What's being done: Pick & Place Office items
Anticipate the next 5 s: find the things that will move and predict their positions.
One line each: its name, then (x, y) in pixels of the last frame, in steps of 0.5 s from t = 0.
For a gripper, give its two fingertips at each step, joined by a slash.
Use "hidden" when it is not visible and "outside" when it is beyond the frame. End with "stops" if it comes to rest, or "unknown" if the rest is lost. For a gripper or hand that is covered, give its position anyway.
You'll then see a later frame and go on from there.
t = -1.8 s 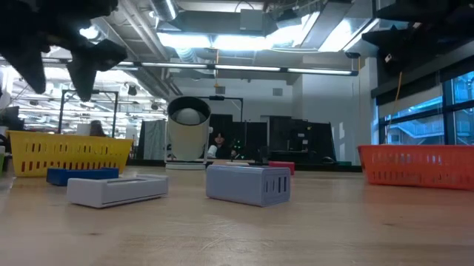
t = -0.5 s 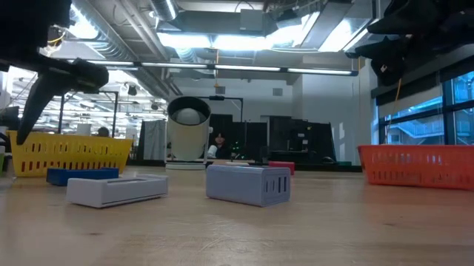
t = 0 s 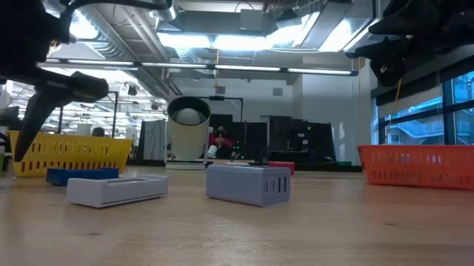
green and white block: (0, 161) hidden (10, 154) (46, 96) hidden hidden hidden (245, 4) stops
robot's left gripper: (16, 160)/outside outside outside (82, 65)/(59, 56) outside (207, 11)/outside (235, 18)/(233, 4) (242, 11)/outside (243, 12)/outside (244, 8)/outside (244, 6)/outside
robot's right gripper: (370, 22)/(358, 44) (370, 20)/(358, 42) (373, 18)/(360, 41) (372, 1)/(356, 23) outside (337, 20)/(332, 22) (294, 9)/(295, 3) (268, 28)/(272, 8) (259, 6)/outside (246, 7)/outside outside

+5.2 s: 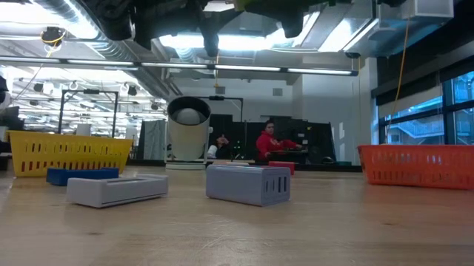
green and white block: (244, 1) (245, 0) hidden hidden (409, 103) (430, 129) (435, 143) hidden hidden hidden hidden
robot's left gripper: (244, 5)/outside (244, 8)/outside outside (165, 25)/(165, 10) (162, 25)/(161, 8) (163, 29)/(161, 13) stops
robot's right gripper: (247, 0)/outside outside outside (383, 47)/(389, 53) (423, 104)/(429, 108) (441, 119)/(446, 123) (448, 139)/(452, 140) (445, 138)/(451, 140) (412, 113)/(419, 115) (361, 56)/(370, 62) (317, 66)/(325, 75)

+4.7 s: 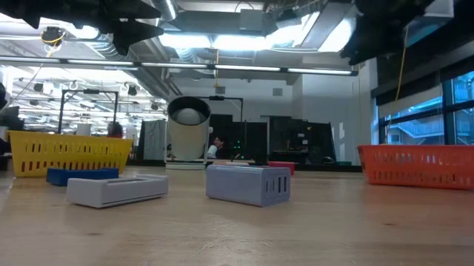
red box: (281, 168) (281, 168) (281, 168) (281, 168) (281, 168) (280, 165) (277, 154) (275, 143) (312, 104) (350, 65) (379, 79)
robot's left gripper: (164, 32)/(162, 16) (164, 31)/(161, 16) (164, 34)/(162, 18) (164, 33)/(162, 18) (164, 33)/(162, 17) (164, 32)/(161, 16) (164, 31)/(161, 15) (164, 32)/(161, 16) (159, 9)/outside stops
robot's right gripper: (343, 50)/(351, 58) (304, 79)/(311, 87) (285, 110)/(290, 115) (278, 141)/(283, 143) (281, 158)/(285, 159) (278, 168)/(281, 168) (276, 167)/(278, 167) (271, 139)/(274, 143) (298, 60)/(301, 70) (345, 41)/(348, 52) (371, 63)/(372, 78)

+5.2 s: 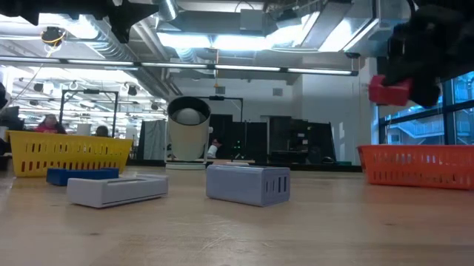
red box: (390, 90) (417, 122) (429, 147) (427, 151) hidden hidden hidden hidden hidden hidden hidden
robot's left gripper: (159, 9)/outside (165, 23)/(160, 3) (175, 30)/(171, 12) (184, 12)/outside (184, 16)/outside (200, 44)/(199, 23) (215, 78)/(221, 60) (220, 130)/(233, 117) (219, 159)/(231, 160) (222, 159)/(234, 160) (222, 178)/(234, 181)
robot's right gripper: (385, 78)/(385, 95) (416, 116)/(418, 131) (426, 146)/(431, 156) (423, 145)/(429, 157) (413, 117)/(415, 132) (408, 110)/(411, 125) (350, 73)/(356, 84) (348, 69)/(352, 78) (354, 64)/(355, 73) (359, 59)/(358, 70) (359, 58)/(357, 69)

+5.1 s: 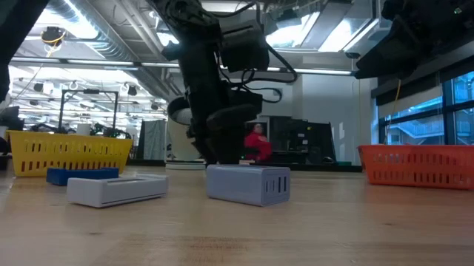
pink box: (235, 170) (236, 164) (240, 92) (228, 40) (209, 18) (208, 11) (209, 6) (208, 3) (208, 2) (204, 1) (202, 0)
robot's left gripper: (223, 177)/(234, 180) (227, 172)/(234, 171) (245, 114)/(247, 97) (226, 28)/(225, 10) (215, 29)/(207, 6) (219, 21)/outside (219, 19)/outside (217, 16)/outside (218, 13)/outside (214, 8)/outside (212, 1)/outside
robot's right gripper: (359, 58)/(357, 69) (362, 58)/(358, 69) (373, 58)/(361, 66) (351, 16)/(342, 24) outside outside outside outside outside outside outside

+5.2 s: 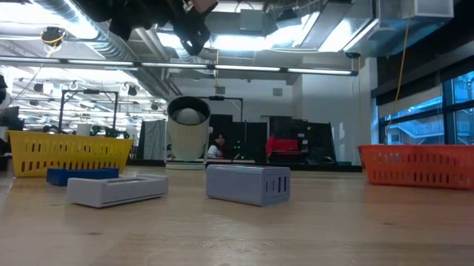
pink box: (201, 0) (217, 13) hidden hidden hidden (390, 131) (392, 134) (395, 139) (399, 144) stops
robot's left gripper: outside (222, 0)/outside outside outside (175, 27)/(172, 11) (172, 34)/(166, 11) (171, 37)/(164, 11) (166, 32)/(158, 2) (166, 31)/(157, 1) (164, 40)/(159, 11) (155, 59)/(153, 30)
robot's right gripper: outside (224, 2)/(219, 5) outside outside/(366, 1) (385, 39)/(381, 50) (383, 109)/(387, 118) (396, 118)/(399, 127) (403, 118)/(408, 134) (401, 122)/(408, 137) (398, 123)/(406, 137) (378, 73)/(383, 87)

